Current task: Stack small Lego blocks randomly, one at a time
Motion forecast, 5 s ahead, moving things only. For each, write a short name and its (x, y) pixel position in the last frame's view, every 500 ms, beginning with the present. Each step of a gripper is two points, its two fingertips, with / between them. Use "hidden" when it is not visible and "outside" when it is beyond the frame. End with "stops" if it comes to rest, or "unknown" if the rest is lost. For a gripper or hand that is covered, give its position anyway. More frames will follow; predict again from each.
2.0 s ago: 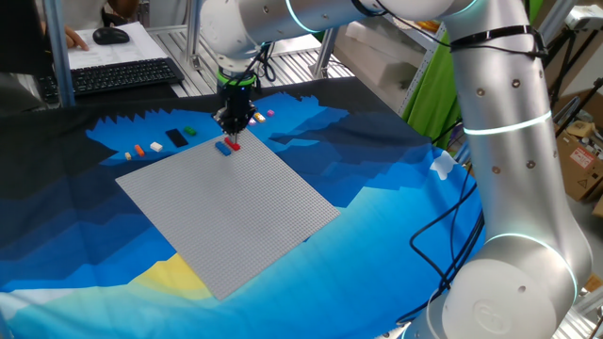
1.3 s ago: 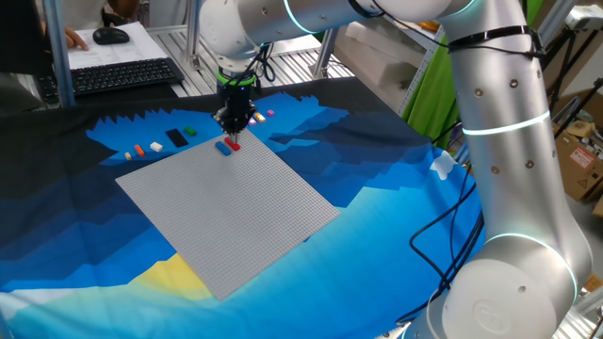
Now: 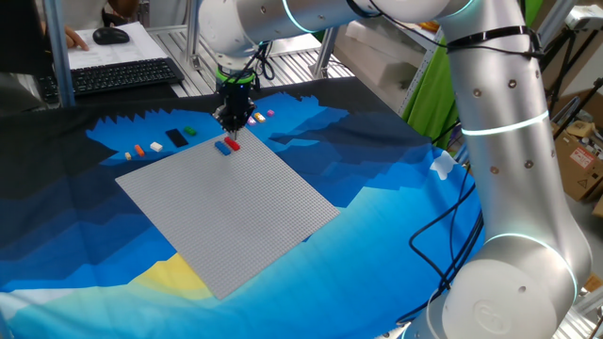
gripper: (233, 138)/(233, 138) (229, 137)/(229, 137) (230, 139)/(230, 139) (233, 142)/(233, 142) (233, 143)/(233, 143) (234, 142)/(234, 142) (230, 139)/(232, 138) (219, 134)/(225, 133) (205, 130)/(212, 128) (197, 126)/(204, 125) (191, 128)/(205, 126)

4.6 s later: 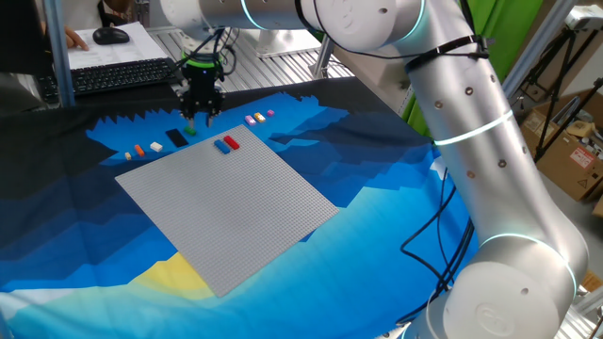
green Lego brick: (190, 131) (190, 131) (190, 131) (190, 131) (190, 131) (191, 131) (191, 131) (191, 130) (191, 129) (197, 131) (213, 134)
gripper: (196, 126)/(203, 125) (189, 129)/(204, 127) (185, 129)/(199, 127) (185, 130)/(199, 127) (185, 129)/(198, 126) (185, 130)/(198, 126) (189, 129)/(195, 128) (189, 130)/(195, 128) (190, 130)/(194, 129) (192, 125)/(196, 123) (210, 127)/(214, 126)

